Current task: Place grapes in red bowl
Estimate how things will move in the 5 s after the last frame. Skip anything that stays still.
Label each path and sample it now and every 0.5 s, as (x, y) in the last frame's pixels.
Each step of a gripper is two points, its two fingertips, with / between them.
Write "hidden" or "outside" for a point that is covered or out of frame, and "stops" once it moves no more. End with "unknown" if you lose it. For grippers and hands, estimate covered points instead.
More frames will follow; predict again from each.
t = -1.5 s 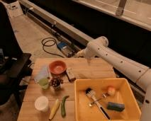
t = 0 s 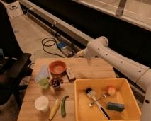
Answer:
bunch of purple grapes: (56, 81) (56, 81) (56, 81) (56, 81) (56, 81) (56, 81) (56, 81) (56, 82) (58, 82) (60, 77) (63, 67)
robot's right gripper: (90, 65)/(78, 56) (89, 65)/(78, 56) (86, 67)/(73, 59) (77, 73)/(61, 70) (76, 73)/(60, 71) (68, 75)/(52, 74) (64, 77)/(48, 78) (63, 80)/(52, 81) (60, 79)/(58, 79) (61, 73)/(60, 73) (64, 63)/(63, 63)

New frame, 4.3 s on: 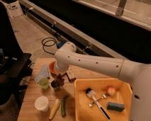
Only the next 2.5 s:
bunch of purple grapes: (59, 81) (63, 71) (62, 62) (61, 63) (60, 66) (59, 68)
robot's right gripper: (60, 76)/(59, 76) (64, 67)/(62, 67) (64, 58)/(63, 58) (63, 59)/(58, 58) (64, 63)/(53, 58) (64, 63)/(52, 57)

